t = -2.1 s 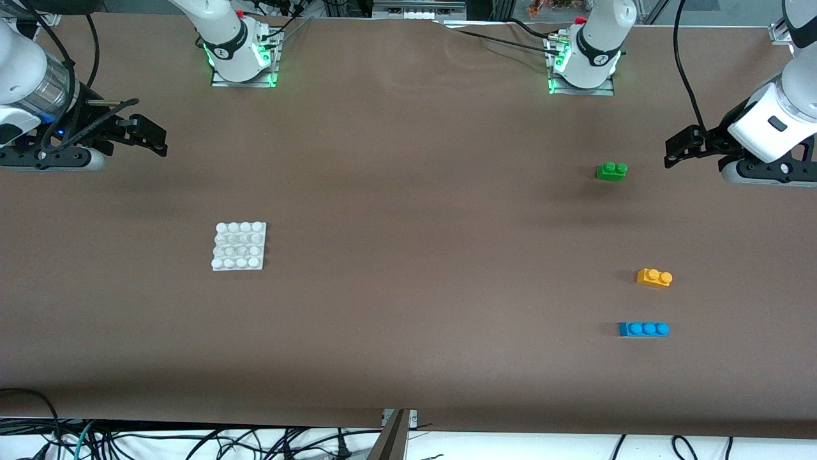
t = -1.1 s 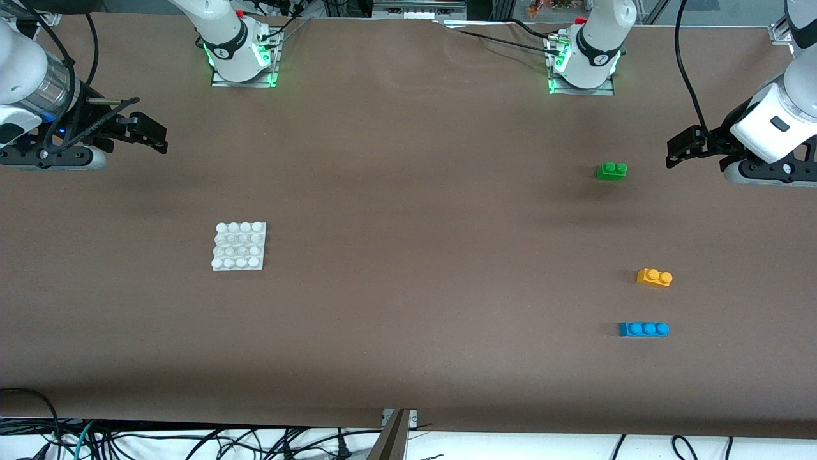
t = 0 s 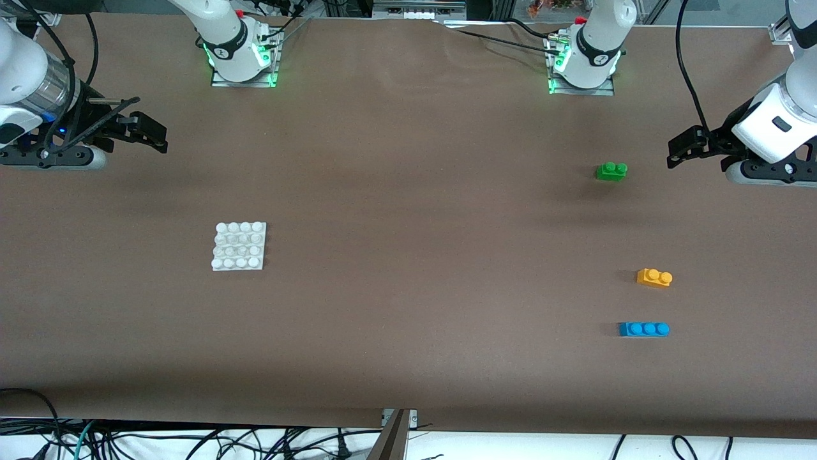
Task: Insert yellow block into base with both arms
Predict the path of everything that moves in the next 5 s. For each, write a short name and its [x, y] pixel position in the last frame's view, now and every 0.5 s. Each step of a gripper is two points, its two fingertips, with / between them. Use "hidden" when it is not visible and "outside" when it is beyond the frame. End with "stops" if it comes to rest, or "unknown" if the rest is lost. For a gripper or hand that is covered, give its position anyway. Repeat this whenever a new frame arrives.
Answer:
white studded base: [239, 247] [239, 247] [239, 247] [239, 247] [239, 247] [239, 247] [239, 247] [239, 247] [239, 247] [238, 247] [256, 247]
robot's right gripper: [114, 148]/[163, 148] [114, 148]/[163, 148] [114, 148]/[163, 148] [116, 150]/[164, 151] [139, 203]/[181, 203] [159, 230]/[196, 232] [189, 243]/[222, 247] [200, 243]/[231, 248] [204, 244]/[235, 249] [210, 246]/[234, 250] [225, 247]/[250, 250]

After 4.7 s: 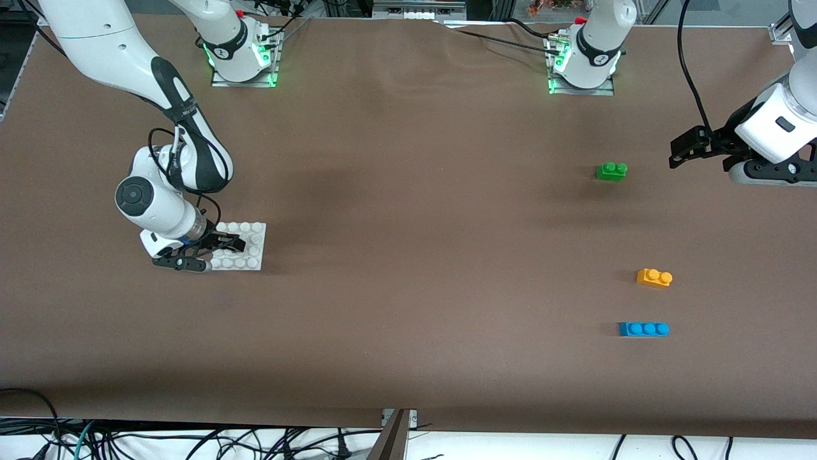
white studded base: [237, 247] [266, 247] [311, 250] [353, 245] [394, 235] [426, 227] stops
robot's left gripper: [672, 163]/[722, 165] [672, 163]/[722, 165] [672, 163]/[722, 165] [672, 163]/[722, 165] [672, 163]/[722, 165] [672, 163]/[722, 165] [672, 163]/[722, 165] [672, 163]/[722, 166] [670, 167]/[720, 169] [669, 169]/[718, 171] [664, 182]/[711, 185]
robot's right gripper: [211, 246]/[235, 250] [239, 247]/[264, 250] [281, 251]/[306, 256] [337, 246]/[362, 251] [379, 237]/[404, 240] [403, 227]/[428, 230] [405, 228]/[431, 232] [381, 245]/[415, 251] [222, 228]/[263, 233] [111, 137]/[159, 138] [108, 138]/[155, 138]

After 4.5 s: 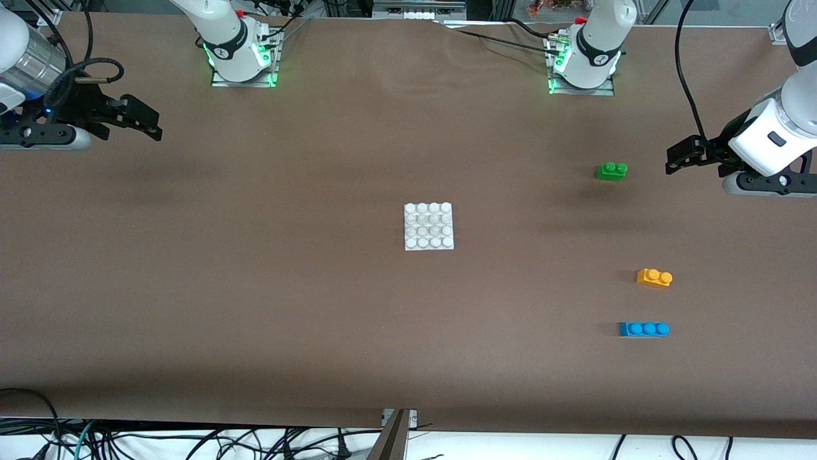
yellow block: [654, 277] [654, 277] [654, 277] [654, 277] [654, 277] [654, 277] [653, 277] [651, 277] [651, 282] [618, 272] hidden
robot's left gripper: [669, 169]/[717, 171] [665, 185]/[713, 187] [681, 237]/[728, 241] [658, 280]/[699, 286] [642, 272]/[679, 281] [639, 269]/[674, 281] [641, 269]/[675, 280] [645, 272]/[668, 279] [646, 276]/[669, 283] [630, 266]/[657, 276] [531, 241]/[557, 248]
robot's right gripper: [110, 136]/[158, 137] [107, 138]/[155, 138] [88, 139]/[139, 140] [91, 142]/[141, 143] [85, 143]/[136, 145] stops

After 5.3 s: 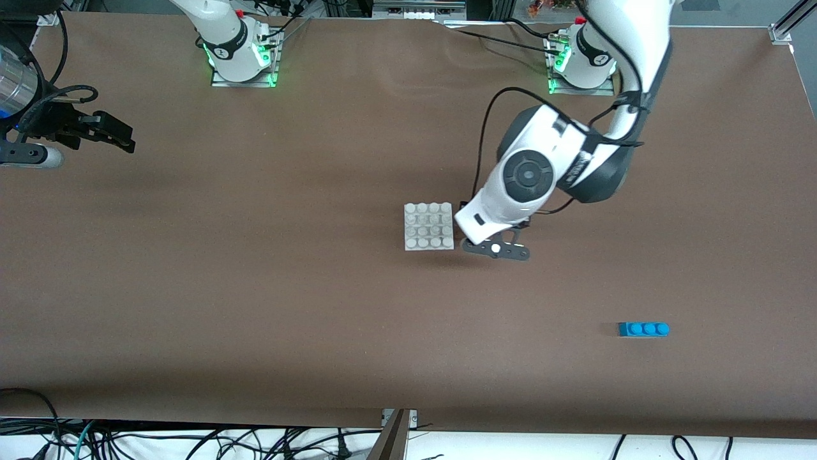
yellow block: hidden [453, 224] [433, 218] stops
robot's left gripper: [474, 220]/[499, 224] [437, 214]/[461, 216] [418, 207]/[440, 209] [417, 211]/[439, 213] [418, 211]/[440, 213] [418, 212]/[440, 213] [419, 212]/[441, 214] [418, 212]/[440, 213] [419, 213]/[441, 215] [412, 214]/[446, 216] [438, 212]/[478, 212]

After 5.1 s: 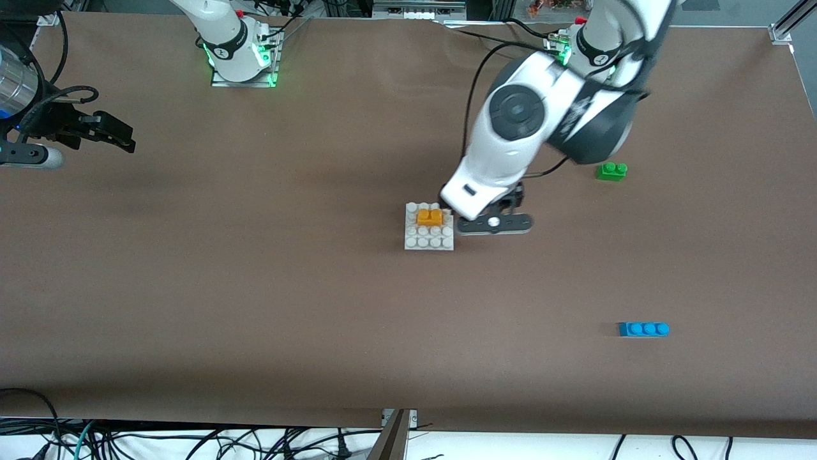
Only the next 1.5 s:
robot's left gripper: [454, 209]/[497, 208] [579, 190]/[630, 191] [646, 174]/[697, 175] [663, 165]/[712, 164]

